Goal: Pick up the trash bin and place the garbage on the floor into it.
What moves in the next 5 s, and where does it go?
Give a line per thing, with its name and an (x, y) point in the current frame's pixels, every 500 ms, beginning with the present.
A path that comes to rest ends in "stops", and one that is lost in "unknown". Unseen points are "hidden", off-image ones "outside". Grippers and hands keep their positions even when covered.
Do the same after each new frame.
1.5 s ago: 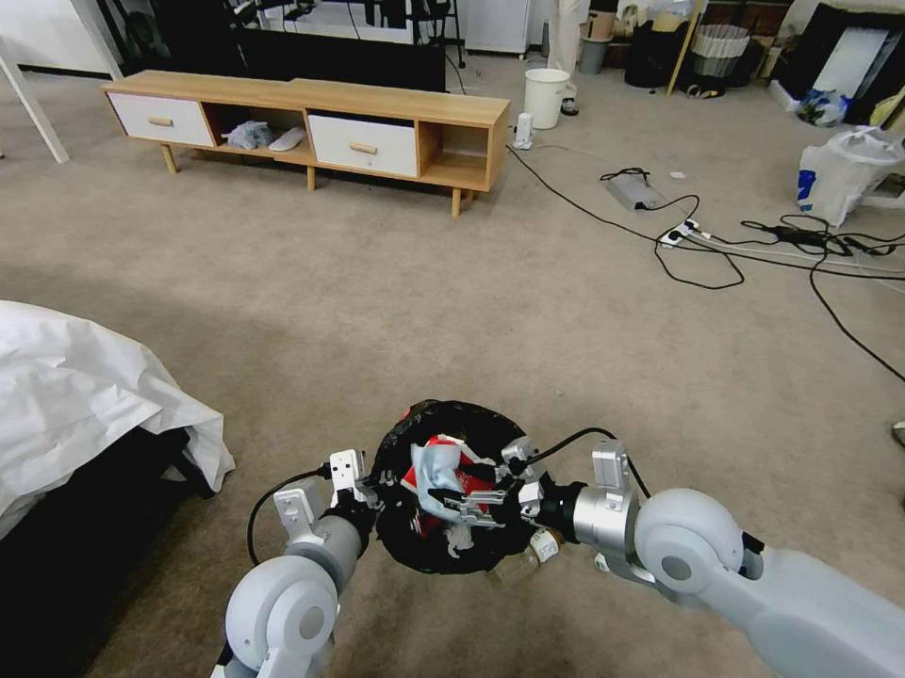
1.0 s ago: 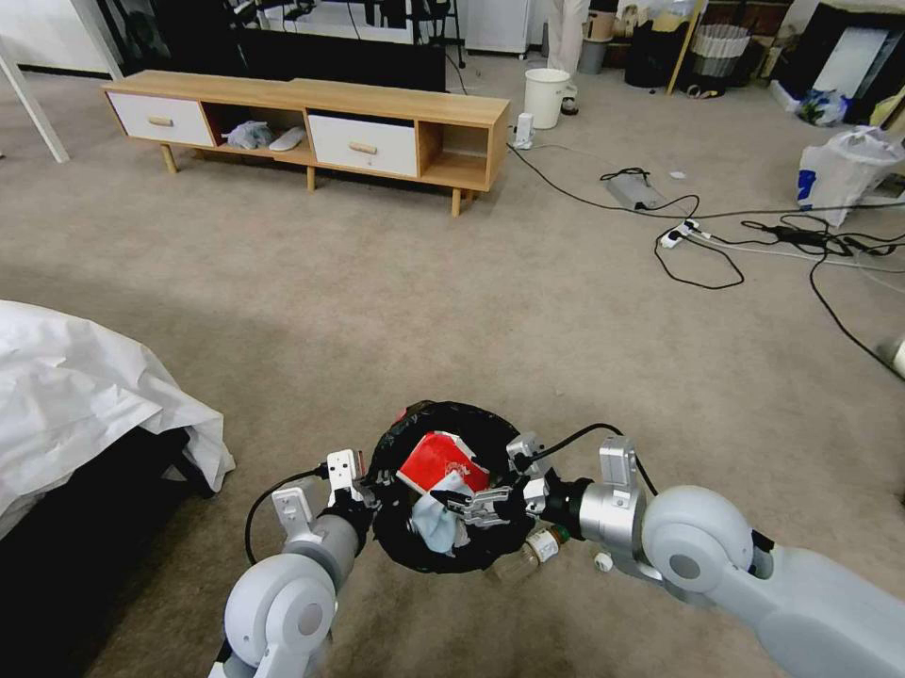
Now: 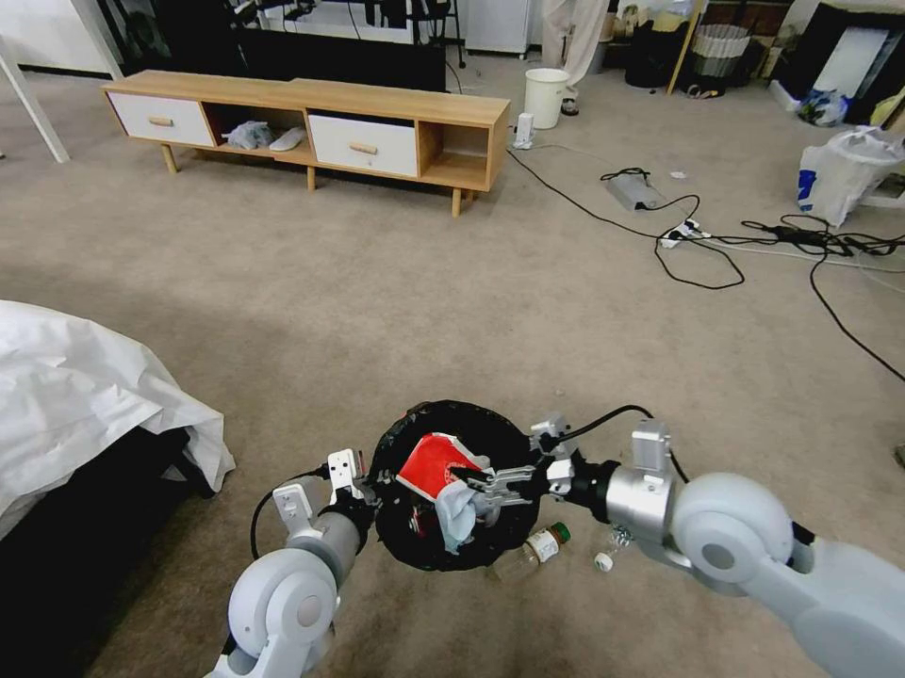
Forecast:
black-lined trash bin: (454, 486) (440, 491) (426, 496) (412, 496) (409, 489) (409, 487) (409, 489) (407, 482) stops
light blue cloth: (461, 513) (450, 513) (440, 514) (423, 511) (421, 504) (420, 504) (420, 504) (420, 500) stops
robot's left gripper: (392, 468) (393, 473) (365, 482) (350, 483) (347, 475) (346, 475) (346, 475) (346, 469) stops
robot's right gripper: (483, 456) (530, 435) (557, 403) (580, 409) (578, 441) (572, 469) (596, 475) (589, 484) (563, 483) (604, 487) (614, 489)

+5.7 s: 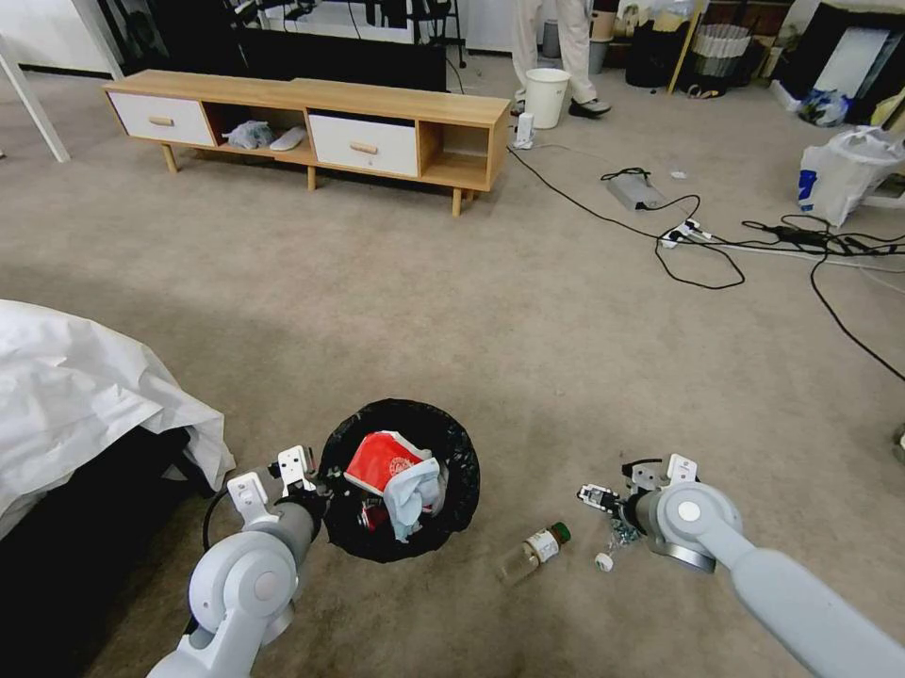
green-labelled clear water bottle: (622, 534) (622, 534) (622, 534) (622, 534) (619, 533) (617, 531) (614, 530) (611, 528) (607, 510) (604, 491) (597, 467)
robot's right gripper: (607, 505) (614, 504) (624, 510) (615, 517) (621, 520) (616, 519) (614, 522) (615, 521) (616, 518) (608, 494) (605, 464)

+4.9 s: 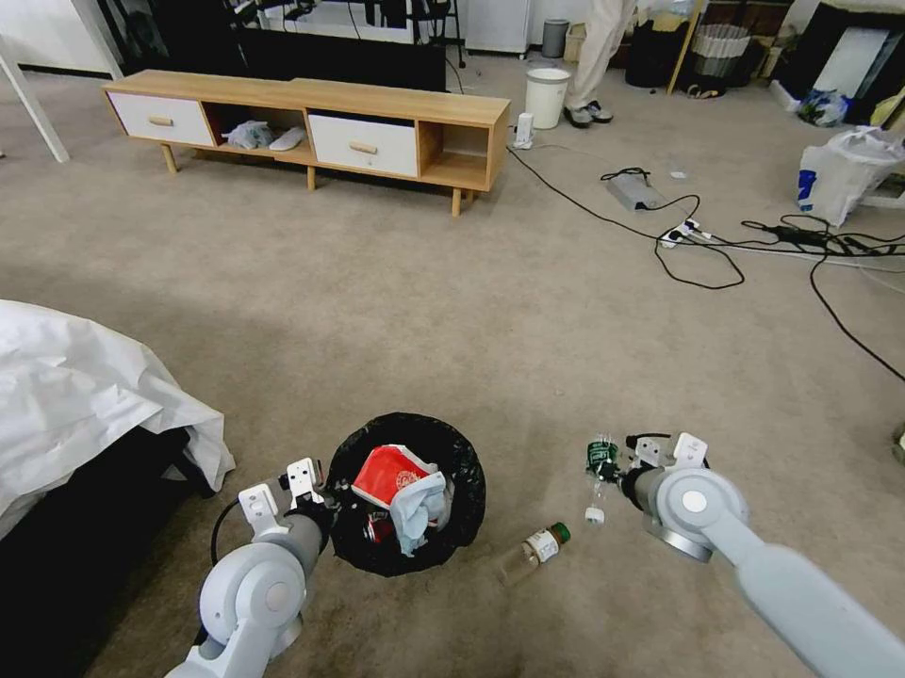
black-lined trash bin: (406, 494) (415, 492) (424, 491) (433, 489) (442, 487) (459, 486) (487, 485) (493, 478) (491, 474) (484, 470) (484, 468)
light blue cloth: (417, 510) (426, 506) (435, 502) (444, 499) (453, 495) (469, 494) (497, 495) (498, 490) (494, 484) (485, 477) (489, 462)
green-labelled clear water bottle: (601, 476) (581, 433) (560, 389) (540, 346) (494, 366) (471, 369) (450, 392) (440, 419) (441, 432) (449, 437) (452, 440)
robot's left gripper: (347, 481) (355, 480) (369, 481) (374, 475) (382, 471) (401, 471) (431, 471) (438, 466) (436, 457) (421, 456) (422, 458)
robot's right gripper: (604, 471) (609, 417) (592, 357) (548, 351) (509, 374) (484, 379) (467, 404) (457, 428) (452, 447) (462, 446) (468, 449)

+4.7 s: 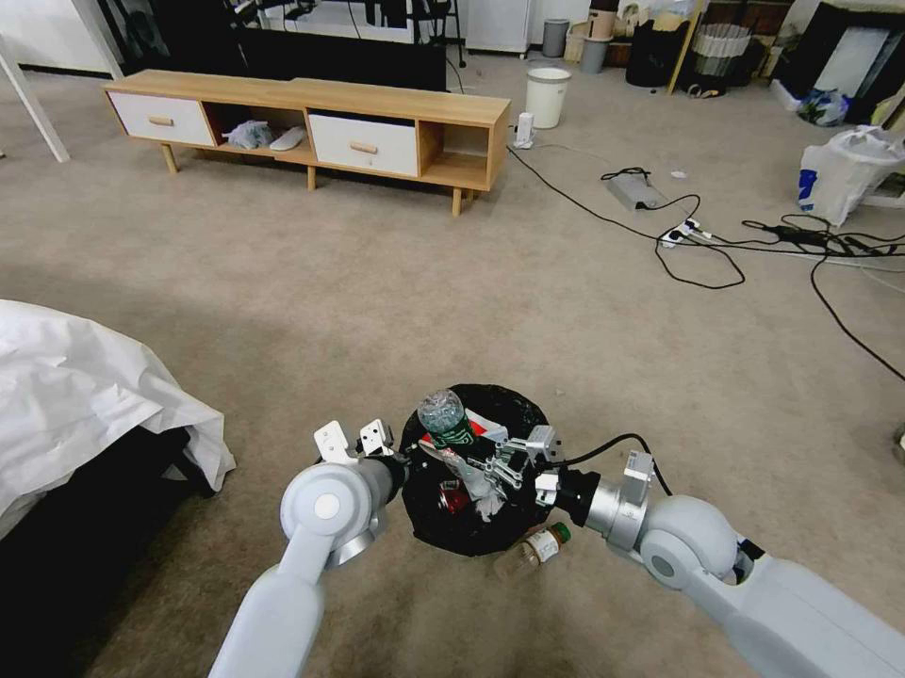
black-lined trash bin: (481, 469) (487, 468) (490, 468) (492, 469) (496, 470) stops
light blue cloth: (484, 475) (493, 454) (496, 445) (498, 445) (501, 445) (503, 444) (505, 443) (506, 442) (505, 444) stops
robot's left gripper: (420, 457) (425, 458) (427, 459) (428, 457) (431, 459) stops

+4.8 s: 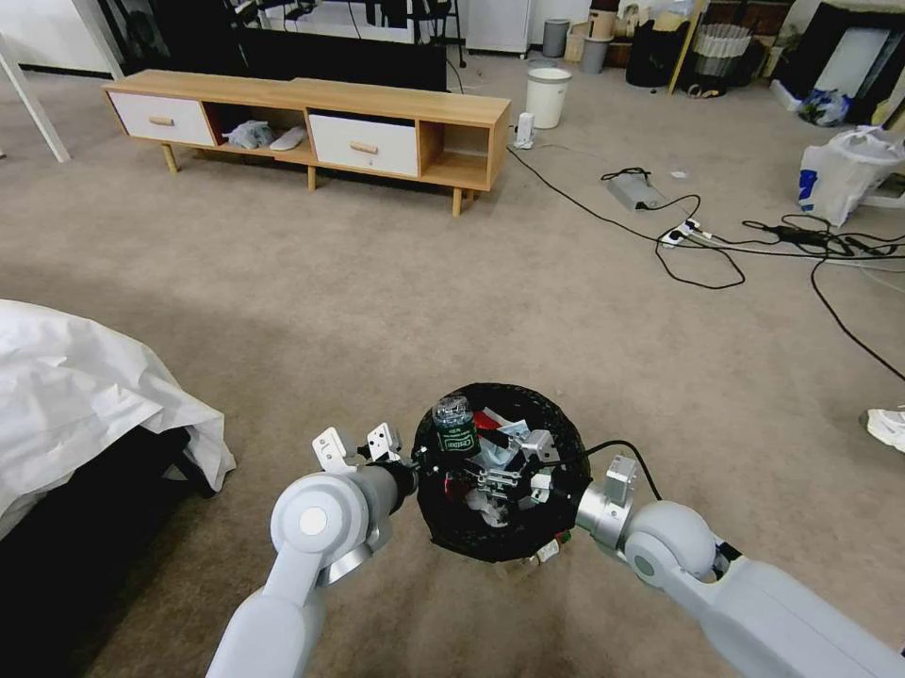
black-lined trash bin: (502, 472) (501, 470) (501, 469) (501, 470) (496, 471) (479, 482) (452, 494) (429, 499) (416, 493) (404, 487) (395, 478)
light blue cloth: (501, 448) (500, 450) (499, 452) (498, 454) (498, 457) (484, 469) (459, 479) (438, 483) (426, 478) (416, 473) (411, 464)
green-labelled clear water bottle: (458, 439) (457, 445) (457, 451) (457, 453) (455, 455) (438, 466) (413, 479) (394, 485) (386, 482) (379, 479) (378, 475)
robot's left gripper: (436, 460) (436, 460) (435, 460) (435, 462) (433, 463) (416, 473) (384, 489) (368, 497) (355, 489) (347, 481) (345, 476)
robot's right gripper: (476, 450) (478, 448) (480, 445) (481, 446) (484, 433) (502, 412) (528, 401) (541, 391) (545, 413) (543, 455) (488, 485)

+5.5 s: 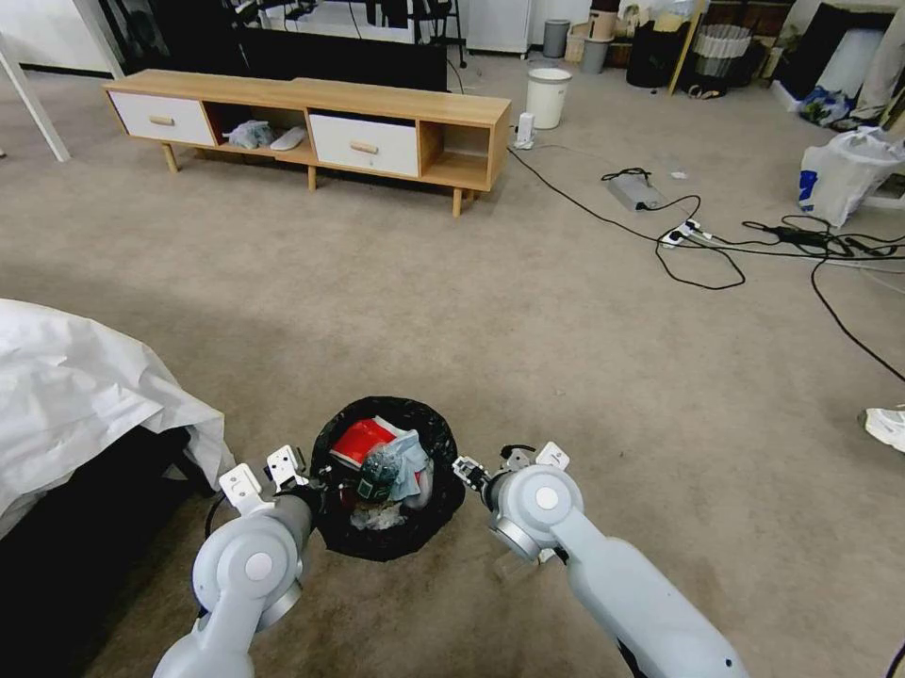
green-labelled clear water bottle: (376, 479) (387, 483) (394, 485) (392, 488) (382, 489) (381, 479) (383, 477) (385, 479) (385, 484) (385, 488) (386, 492)
robot's right gripper: (472, 490) (483, 492) (497, 485) (519, 481) (540, 484) (547, 497) (523, 511) (532, 505) (546, 506) (543, 512) (543, 520)

